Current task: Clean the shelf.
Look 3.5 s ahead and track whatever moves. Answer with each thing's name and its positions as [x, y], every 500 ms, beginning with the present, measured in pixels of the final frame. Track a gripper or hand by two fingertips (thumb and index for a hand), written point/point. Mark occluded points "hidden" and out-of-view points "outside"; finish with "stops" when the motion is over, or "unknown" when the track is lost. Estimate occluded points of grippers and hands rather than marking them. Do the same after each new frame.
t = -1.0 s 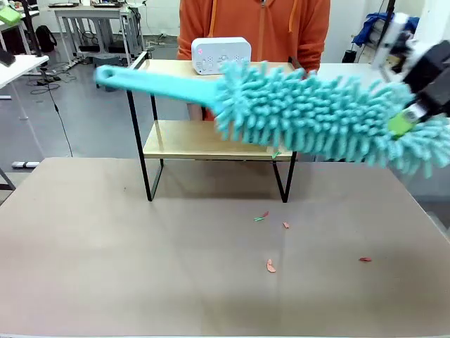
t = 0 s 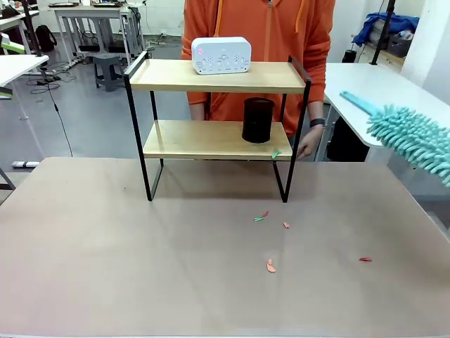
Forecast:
turquoise microfiber duster: [412, 137] [409, 155] [407, 155] [372, 115] [329, 66] [288, 35] [250, 31] [247, 29]
human hand on the right: [297, 152]/[296, 159] [364, 129]/[351, 141] [374, 126]/[360, 136] outside outside outside outside outside
robot's left gripper: [23, 52]/[14, 92] [25, 54]/[15, 94] [25, 54]/[15, 94] [25, 54]/[15, 94] [29, 56]/[20, 97] [72, 128]/[69, 172] stops
robot's right gripper: outside [438, 179]/[440, 173] [434, 176]/[436, 170] [435, 188]/[445, 156] [424, 183]/[436, 148] [357, 149]/[374, 108] [378, 158]/[394, 118] [377, 158]/[393, 118]

